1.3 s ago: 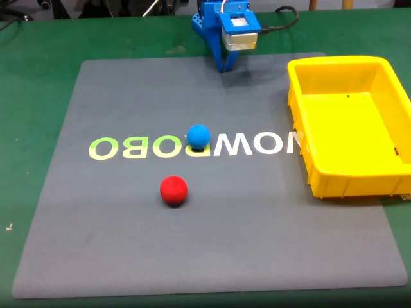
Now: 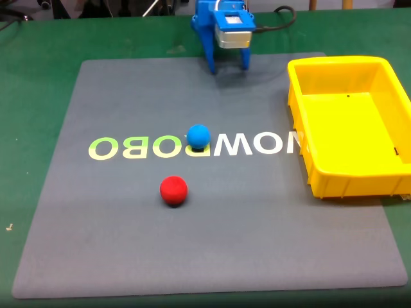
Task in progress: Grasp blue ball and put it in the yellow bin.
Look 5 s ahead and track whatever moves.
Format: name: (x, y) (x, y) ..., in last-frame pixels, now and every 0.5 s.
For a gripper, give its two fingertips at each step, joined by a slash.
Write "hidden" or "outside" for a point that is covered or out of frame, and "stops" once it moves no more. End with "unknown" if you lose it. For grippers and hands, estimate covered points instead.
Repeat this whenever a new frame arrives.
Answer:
blue ball: (198, 137) (198, 137) (198, 137) (198, 137) (196, 125) (242, 89) (331, 43) (360, 37) (360, 119) (377, 126) (380, 128)
blue robot gripper: (214, 73)/(246, 69) (190, 78)/(234, 78) (178, 122)/(223, 121) (174, 146)/(215, 145) (180, 134)/(210, 134) (229, 99)/(254, 98) (319, 55)/(344, 49) (351, 51)/(372, 43) (347, 55)/(387, 33) (266, 61)/(288, 59) (236, 71)/(248, 69)

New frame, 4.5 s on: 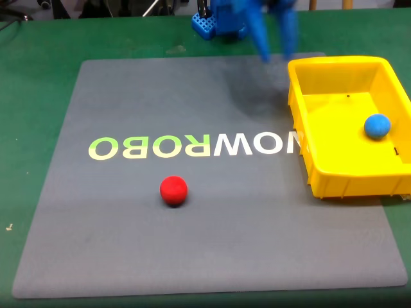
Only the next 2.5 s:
blue robot gripper: (266, 61)/(288, 59) (236, 71)/(248, 69) (217, 75)/(223, 74) (217, 73)/(223, 72) stops

